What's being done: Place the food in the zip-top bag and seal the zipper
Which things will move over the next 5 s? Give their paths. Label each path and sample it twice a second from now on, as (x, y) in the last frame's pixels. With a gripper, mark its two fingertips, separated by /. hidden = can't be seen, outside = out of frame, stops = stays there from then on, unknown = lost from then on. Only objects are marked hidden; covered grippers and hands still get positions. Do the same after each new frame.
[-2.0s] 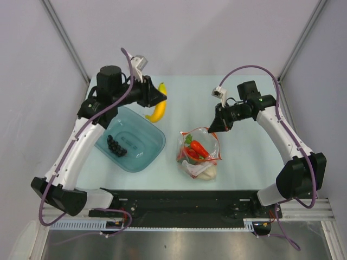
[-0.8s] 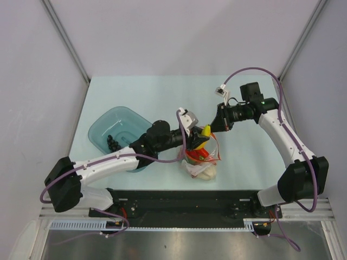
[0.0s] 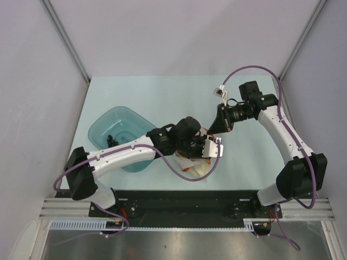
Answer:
yellow banana: hidden (200, 149) (195, 141) hidden hidden hidden hidden (202, 143) (200, 144) (201, 142) (202, 141)
clear zip-top bag with orange zipper: (197, 153) (195, 153) (196, 152) (197, 152) (200, 149) stops
robot's left gripper: (208, 149)/(208, 156) (210, 132)/(207, 149) (200, 154)/(196, 166) (203, 160)/(203, 160) (211, 155)/(211, 155) (212, 154)/(212, 154) (202, 129)/(204, 134) (209, 139)/(209, 140) (209, 146)/(209, 149) (192, 107)/(194, 114) (126, 122)/(130, 135)
robot's right gripper: (208, 133)/(208, 133) (208, 132)/(208, 132) (208, 132)/(208, 132) (204, 134)/(205, 133) (220, 134)/(226, 130) (217, 141)/(219, 139) (219, 138)/(219, 138) (218, 138)/(218, 138) (219, 136)/(219, 136) stops

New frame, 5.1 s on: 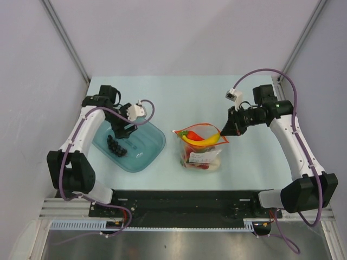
bunch of dark grapes: (116, 147) (116, 147) (124, 142) (168, 121) (201, 123) (205, 133) (206, 142) stops
robot's left gripper: (125, 123)/(129, 137) (122, 141)/(116, 155) (126, 145)/(126, 146) (169, 108)/(169, 109) (205, 119)/(206, 120) (207, 136)/(207, 139) (185, 103)/(191, 120) (169, 129)/(172, 145) (180, 136)/(180, 136) (179, 135)/(179, 139) (178, 130)/(179, 139)

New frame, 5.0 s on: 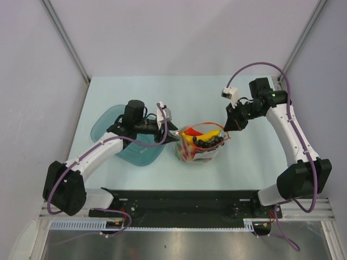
yellow banana: (201, 137) (201, 136) (203, 135) (205, 134) (203, 136) (202, 136) (204, 136) (208, 138) stops
bunch of dark grapes: (209, 142) (208, 141) (209, 140) (211, 141) (210, 142) (210, 142) (213, 143) (218, 144) (218, 145) (218, 146) (220, 147)
robot's left gripper: (178, 130)/(179, 139) (179, 136)/(179, 136) (182, 133)/(182, 133) (181, 135)/(181, 135) (180, 135)/(180, 135) (180, 135)/(180, 135) (177, 127)/(177, 127) (182, 125)/(183, 139) (187, 135)/(187, 135) (183, 127)/(183, 127) (186, 122)/(186, 140)
robot's right gripper: (225, 130)/(225, 130) (224, 129)/(226, 127) (201, 124)/(206, 109) (181, 134)/(182, 122) (178, 135)/(178, 131) (178, 132)/(178, 132) (190, 133)/(190, 133) (189, 132)/(189, 132) (187, 133)/(187, 133) (193, 132)/(193, 132) (192, 132)/(192, 132)

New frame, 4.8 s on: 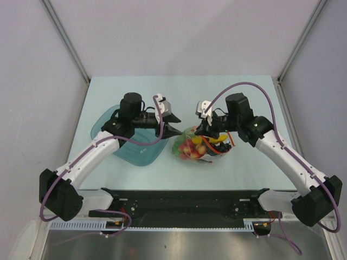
yellow banana: (210, 139) (210, 139) (210, 139) (207, 137) (207, 137) (208, 138) (203, 137) (202, 136) (208, 133) (202, 136) (202, 137)
bunch of dark grapes: (220, 147) (220, 147) (220, 146) (219, 143) (219, 143) (220, 143) (218, 142) (219, 141) (226, 142) (217, 142) (213, 142)
clear zip-top bag with orange zipper: (202, 145) (202, 146) (203, 146) (200, 145) (200, 145) (200, 145) (200, 144) (203, 141) (210, 140) (207, 144) (203, 146)
robot's left gripper: (182, 122)/(183, 133) (190, 130)/(190, 141) (193, 134)/(193, 134) (189, 131)/(189, 131) (186, 129)/(186, 130) (192, 127)/(191, 135) (184, 126)/(184, 126) (175, 121)/(175, 121) (171, 113)/(172, 122) (197, 123)/(194, 140) (199, 137)/(199, 137)
robot's right gripper: (195, 132)/(195, 132) (190, 133)/(190, 133) (190, 132)/(190, 132) (196, 131)/(196, 130) (197, 131)/(197, 131) (195, 133)/(195, 132) (197, 132)/(197, 131) (214, 131)/(214, 131) (226, 138)/(226, 137) (210, 137)/(211, 136) (207, 137)/(207, 136)

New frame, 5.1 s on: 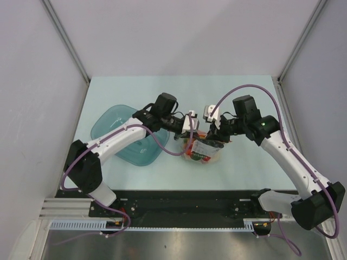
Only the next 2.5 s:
bunch of dark grapes: (213, 142) (211, 140) (209, 137) (215, 134) (217, 125) (215, 119)
clear zip-top bag with orange zipper: (203, 146) (201, 145) (200, 143) (201, 144) (202, 138) (202, 131)
robot's left gripper: (198, 137)/(198, 137) (193, 133)/(193, 133) (193, 132)/(193, 132) (199, 131)/(199, 131) (199, 115)/(201, 118) (186, 88)/(195, 98)
robot's right gripper: (207, 137)/(207, 136) (221, 135)/(221, 134) (227, 136)/(227, 136) (235, 131)/(235, 131) (229, 124)/(231, 122) (228, 100)/(242, 91)

